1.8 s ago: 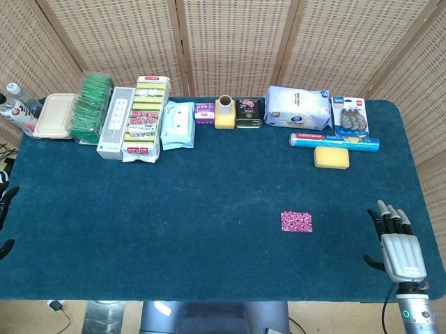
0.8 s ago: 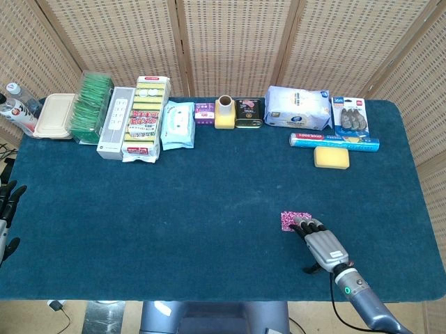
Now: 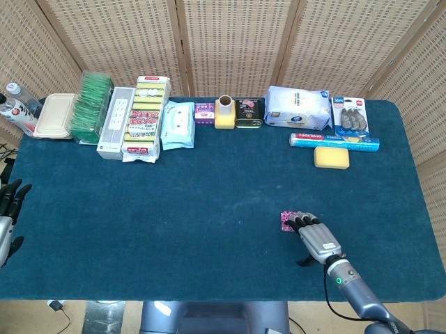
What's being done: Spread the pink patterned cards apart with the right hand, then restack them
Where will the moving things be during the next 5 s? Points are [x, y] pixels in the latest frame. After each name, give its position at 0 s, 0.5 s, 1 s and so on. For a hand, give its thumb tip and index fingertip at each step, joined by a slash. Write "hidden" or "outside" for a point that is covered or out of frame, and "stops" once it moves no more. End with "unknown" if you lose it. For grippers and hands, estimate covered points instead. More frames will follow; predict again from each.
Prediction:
pink patterned card: [296, 221] [295, 221] [284, 220] [272, 220] [266, 228] [266, 228] [266, 228] [266, 228] [264, 228] [260, 230] [257, 232]
pink patterned card: [295, 222] [295, 222] [295, 222] [295, 222] [295, 222] [295, 222] [295, 222] [295, 222] [292, 221] [286, 220] [275, 211]
right robot hand: [298, 262]/[285, 222] [295, 264]/[283, 224] [281, 265]/[269, 225] [267, 266]/[253, 226] [266, 268]/[251, 225] [281, 260]/[268, 218] [296, 256]/[285, 214] [304, 257]/[293, 216] [301, 257]/[291, 217] [294, 254]/[284, 214] [288, 251]/[278, 211]

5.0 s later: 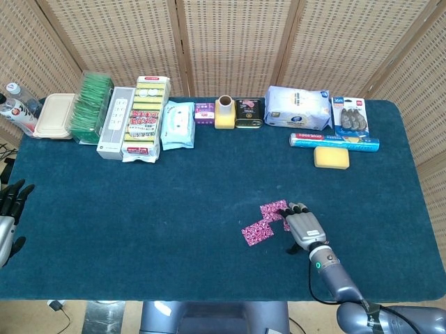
pink patterned card: [298, 222] [298, 222] [298, 222] [298, 222] [298, 222] [298, 222] [298, 222] [298, 222] [298, 222] [296, 222] [287, 221]
right robot hand: [288, 251]/[278, 211] [290, 249]/[281, 207] [296, 243]/[288, 204] [301, 237]/[294, 202] [300, 236]/[295, 203] [299, 235]/[296, 205] [298, 234]/[297, 206] [298, 234]/[296, 206] [298, 233]/[296, 206] [297, 233]/[294, 206] [289, 232]/[286, 205]

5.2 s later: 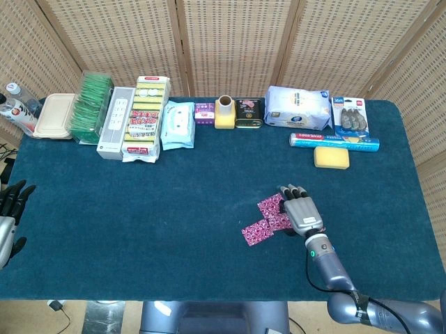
pink patterned card: [282, 221] [265, 217] [259, 232] [258, 233] [261, 231] stops
right robot hand: [285, 232]/[281, 205] [271, 228]/[260, 201] [265, 243]/[252, 216] [264, 244]/[248, 216] [268, 241]/[253, 213] [269, 239]/[253, 212] [270, 240]/[253, 212] [271, 241]/[253, 213] [269, 235]/[249, 207] [272, 224]/[251, 197] [275, 221]/[254, 193]

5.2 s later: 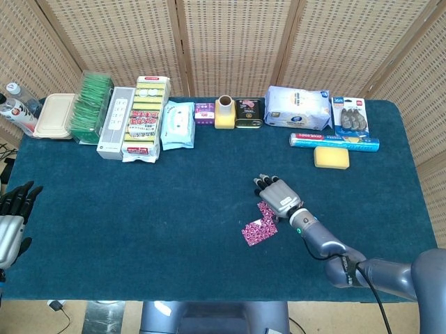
pink patterned card: [272, 205] [272, 205] [272, 205] [272, 205] [272, 205] [273, 207] [274, 207] [274, 207] [270, 222] [263, 231] [260, 232]
right robot hand: [276, 221]/[256, 192] [281, 219]/[260, 192] [280, 219]/[259, 192] [280, 219]/[260, 192] [281, 219]/[260, 192] [281, 219]/[261, 193] [281, 218]/[261, 193] [281, 219]/[262, 193] [278, 233]/[260, 206] [271, 243]/[257, 215] [269, 246]/[254, 217]

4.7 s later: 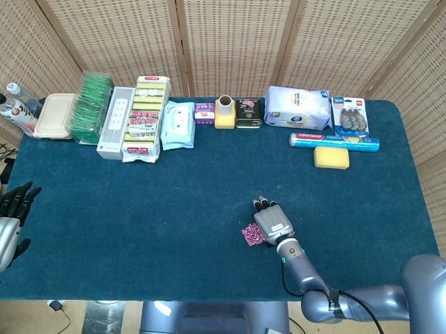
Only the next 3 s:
right robot hand: [268, 245]/[254, 217] [269, 247]/[253, 216] [266, 249]/[248, 219] [262, 251]/[243, 221] [261, 250]/[239, 217] [271, 225]/[254, 191] [336, 227]/[332, 188]

